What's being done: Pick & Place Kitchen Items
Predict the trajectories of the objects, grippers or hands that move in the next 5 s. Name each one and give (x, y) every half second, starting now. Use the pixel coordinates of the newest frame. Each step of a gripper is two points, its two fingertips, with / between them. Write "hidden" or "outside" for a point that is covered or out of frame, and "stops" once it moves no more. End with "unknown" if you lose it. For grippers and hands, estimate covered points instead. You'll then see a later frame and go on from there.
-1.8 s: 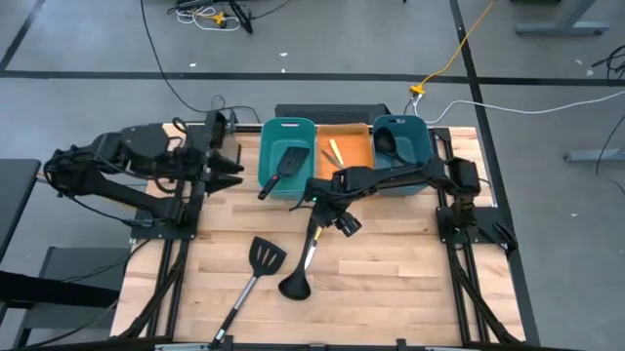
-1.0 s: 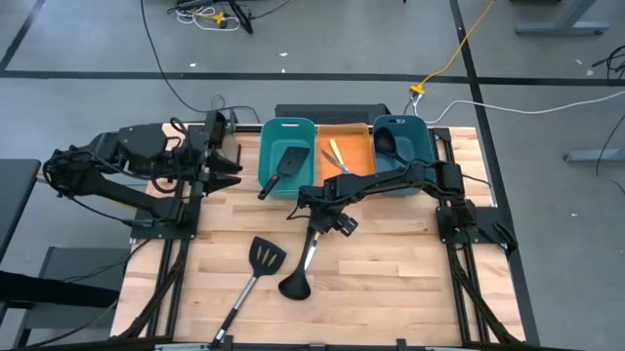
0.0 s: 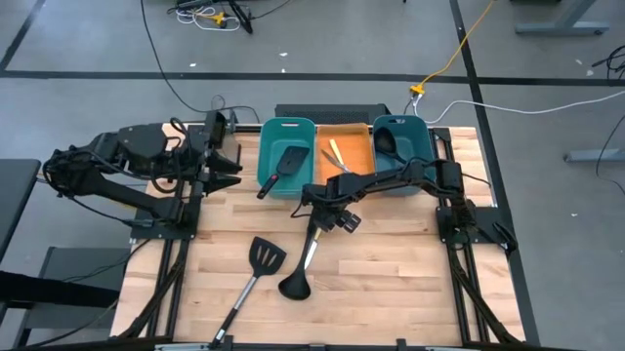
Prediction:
knife with cream handle: (314, 242) (314, 242) (314, 242) (312, 242) (312, 241) (316, 239) (320, 240) (322, 238) (325, 236) (327, 233) (330, 224)
robot's right gripper: (334, 221)/(324, 213) (332, 220)/(322, 211) (332, 221)/(323, 213) (331, 219)/(326, 215) (331, 219)/(327, 216) (337, 218)/(332, 214) (342, 219)/(338, 215) (345, 219)/(341, 215) (354, 219)/(350, 215) (354, 213)/(350, 209) (360, 207)/(356, 202)

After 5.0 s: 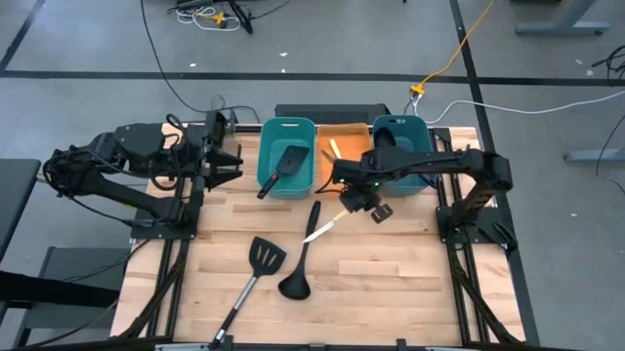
knife with cream handle: (330, 224) (343, 212) (356, 200) (364, 181) (365, 158) (368, 128) (375, 100) (377, 90) (369, 93) (363, 98) (360, 116)
robot's right gripper: (360, 207)/(356, 202) (375, 201)/(371, 195) (389, 195)/(387, 189) (392, 187)/(391, 180) (389, 175)/(389, 168) (384, 159)/(385, 153) (388, 130)/(391, 125) (395, 120)/(399, 115) (385, 125)/(389, 122) (378, 128)/(382, 125) (374, 146)/(378, 143)

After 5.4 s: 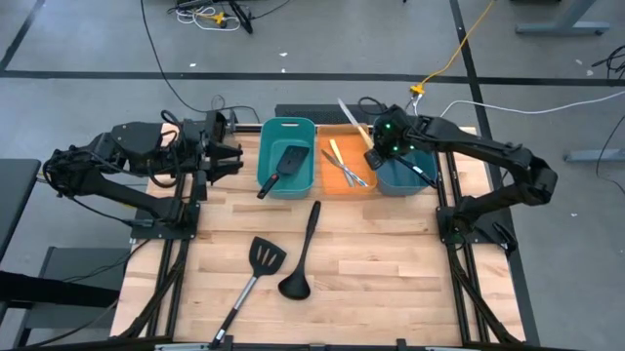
knife with cream handle: (357, 125) (351, 134) (345, 144) (341, 150) (342, 152) (344, 159) stops
robot's right gripper: (372, 154)/(376, 151) (363, 165)/(367, 163) (359, 171)/(362, 169) (358, 173)/(361, 171) (358, 174)/(362, 171) (355, 173)/(362, 168) (350, 163)/(358, 158) (363, 150)/(369, 144) (371, 151)/(375, 145) (387, 149)/(387, 146) (400, 156)/(399, 155)

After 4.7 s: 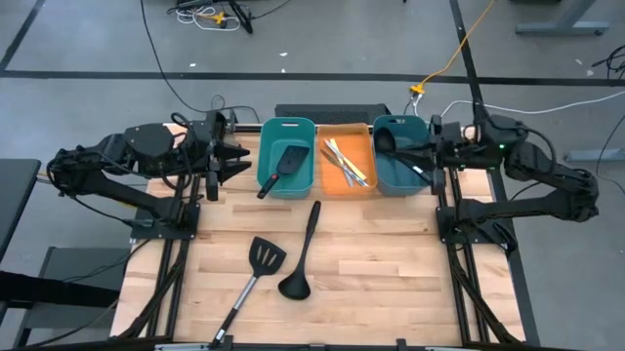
robot's left gripper: (250, 153)/(252, 164) (250, 158)/(252, 169) (264, 203)/(261, 215) (270, 220)/(266, 232) (256, 238)/(250, 250) (239, 272)/(227, 281) (242, 287)/(230, 292) (242, 288)/(230, 292) (234, 295)/(221, 298) (239, 301)/(228, 301) (242, 310)/(232, 308)
robot's right gripper: (396, 152)/(396, 151) (398, 158)/(398, 157) (398, 157)/(398, 156) (398, 156)/(398, 155) (398, 156)/(398, 155) (396, 158)/(396, 158) (388, 161)/(388, 161) (388, 162)/(388, 161) (388, 162)/(388, 162) (389, 171)/(389, 170) (389, 171)/(389, 171)

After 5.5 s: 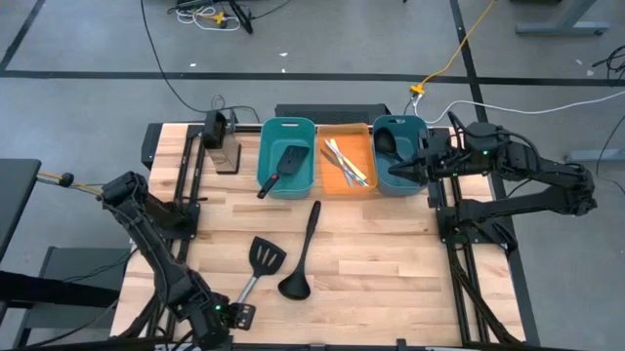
robot's left gripper: (241, 320)/(230, 318) (233, 317)/(222, 314) (238, 319)/(227, 317) (241, 316)/(224, 315) (241, 317)/(225, 314) (238, 311)/(222, 307) (242, 315)/(226, 310) (246, 315)/(232, 309) (241, 318)/(226, 313) stops

